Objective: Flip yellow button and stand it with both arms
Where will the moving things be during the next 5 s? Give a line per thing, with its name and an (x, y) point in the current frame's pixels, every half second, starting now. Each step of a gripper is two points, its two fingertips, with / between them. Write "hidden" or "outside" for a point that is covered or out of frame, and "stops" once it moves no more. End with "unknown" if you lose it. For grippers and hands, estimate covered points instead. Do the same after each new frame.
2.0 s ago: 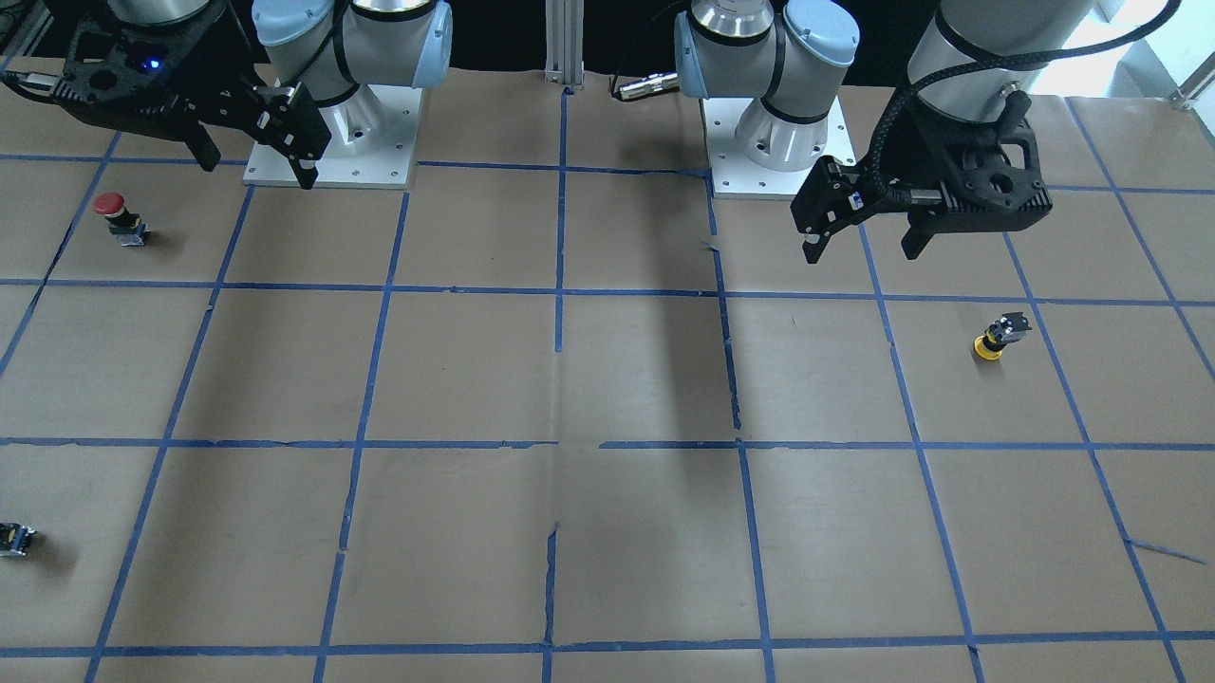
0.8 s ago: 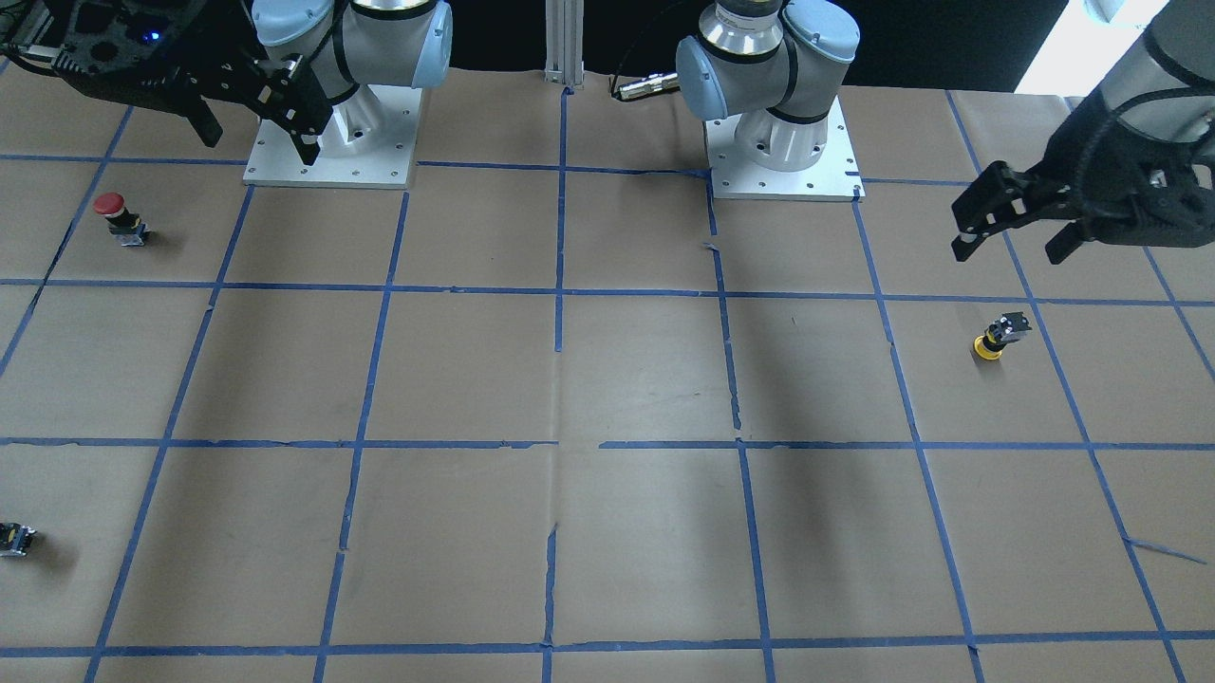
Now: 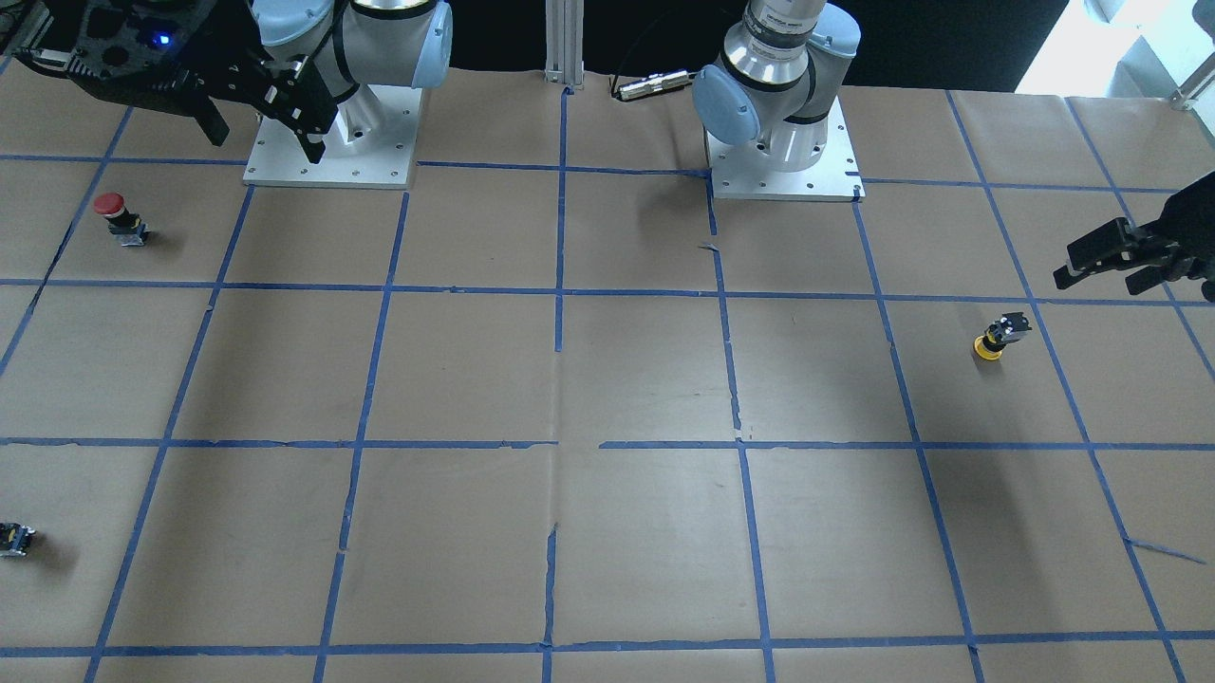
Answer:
yellow push button: (1000, 336) (1000, 336) (1000, 336) (1000, 336) (1006, 329) (1013, 320) (1016, 311) (931, 302) (845, 293) (750, 259) (635, 175)
robot's left gripper: (1125, 287)/(1059, 282) (1082, 307)/(1024, 310) (1050, 323)/(994, 328) (1039, 333)/(985, 338) (1032, 333)/(983, 338) (1013, 332)/(987, 334) (1038, 310)/(1012, 312) (1033, 306)/(1008, 302) (900, 311)/(885, 297) (757, 280)/(751, 255) (644, 187)/(642, 146)
robot's right gripper: (315, 156)/(227, 140) (318, 155)/(231, 139) (319, 151)/(232, 136) (319, 152)/(232, 137) (319, 153)/(232, 138) (319, 152)/(232, 138) (323, 153)/(237, 138) (325, 154)/(240, 140) (363, 160)/(296, 139) (411, 172)/(372, 137) (463, 142)/(437, 117)

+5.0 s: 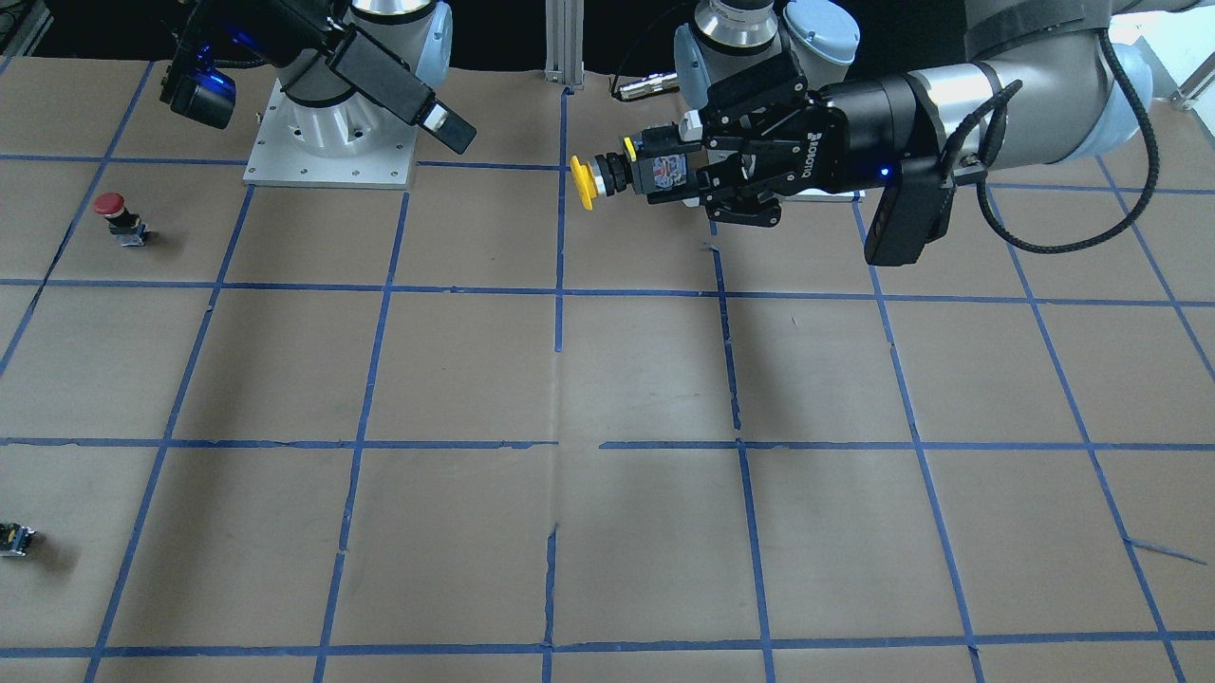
yellow push button: (632, 173) (610, 145) (588, 117) (584, 111) (583, 111) (583, 108) (583, 104) (583, 100) (523, 150) (435, 225) (336, 272)
robot's left gripper: (642, 185)/(640, 144) (600, 134)/(600, 86) (598, 131)/(598, 82) (598, 131)/(598, 83) (596, 130)/(596, 82) (594, 130)/(594, 82) (594, 129)/(594, 80) (596, 135)/(597, 58) (609, 148)/(608, 53) (670, 181)/(646, 112) (743, 251)/(703, 210)
robot's right gripper: (464, 142)/(438, 117) (471, 160)/(461, 141) (485, 149)/(486, 128) (513, 146)/(508, 122) (532, 132)/(525, 111) (539, 142)/(533, 123) (546, 137)/(542, 125) (547, 131)/(543, 120) (496, 163)/(498, 150) (368, 248)/(378, 232) (323, 304)/(316, 293)

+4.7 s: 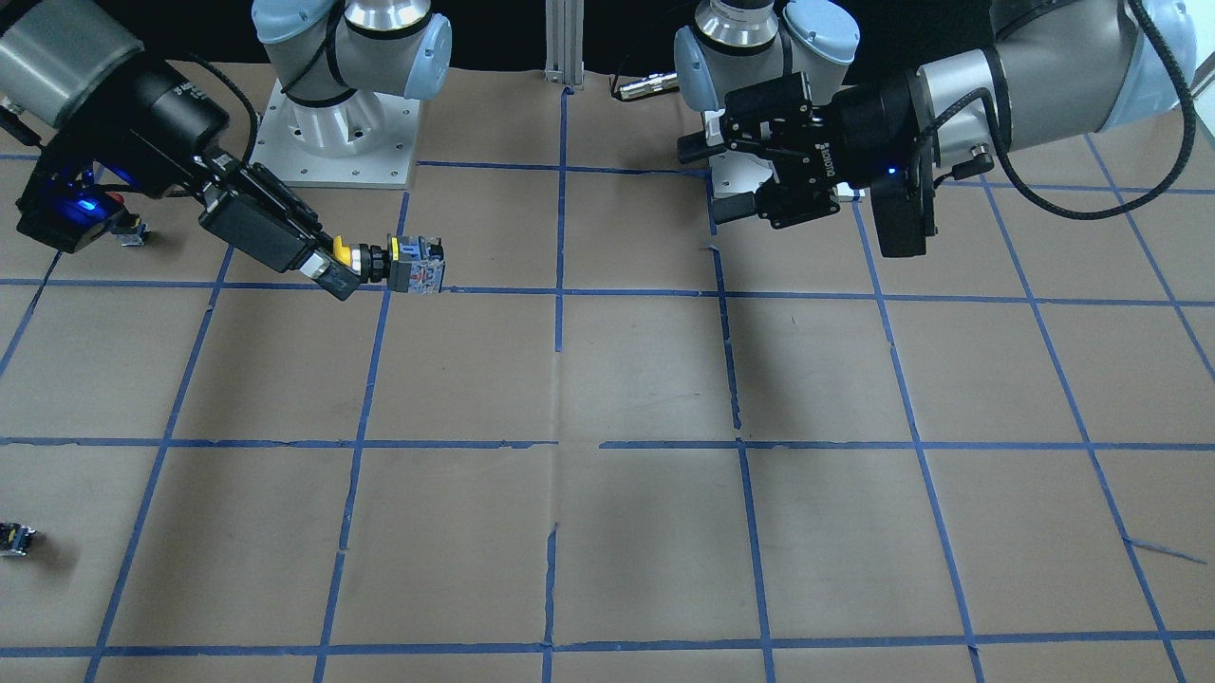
yellow push button: (393, 262) (282, 281) (176, 300) (114, 320) (53, 341) (18, 356) (28, 361) (44, 357) (57, 354) (66, 352) (75, 350)
robot's left gripper: (707, 209)/(677, 153) (777, 285)/(728, 254) (849, 296)/(778, 283) (888, 269)/(799, 270) (881, 244)/(792, 247) stops
robot's right gripper: (353, 284)/(355, 270) (279, 308)/(263, 301) (179, 307)/(145, 314) (52, 311)/(14, 328) (16, 334)/outside (38, 346)/(2, 367) (48, 348)/(16, 370) (67, 338)/(39, 361) (78, 336)/(52, 359) (88, 328)/(64, 352) (91, 326)/(68, 349)

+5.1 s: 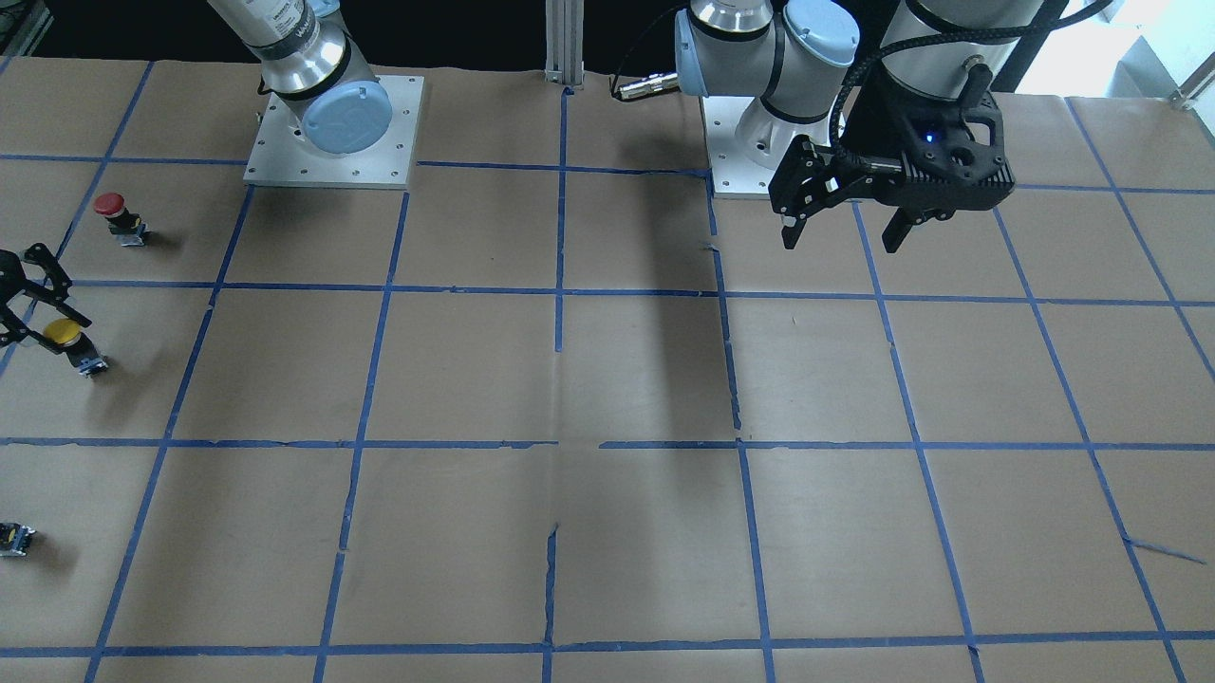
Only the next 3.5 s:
robot's right gripper: (93, 326)/(69, 350) (97, 319)/(61, 355) (76, 300)/(20, 352) (40, 272)/outside (60, 242)/outside (115, 240)/(31, 235) (237, 198)/(149, 180) (332, 183)/(243, 172)

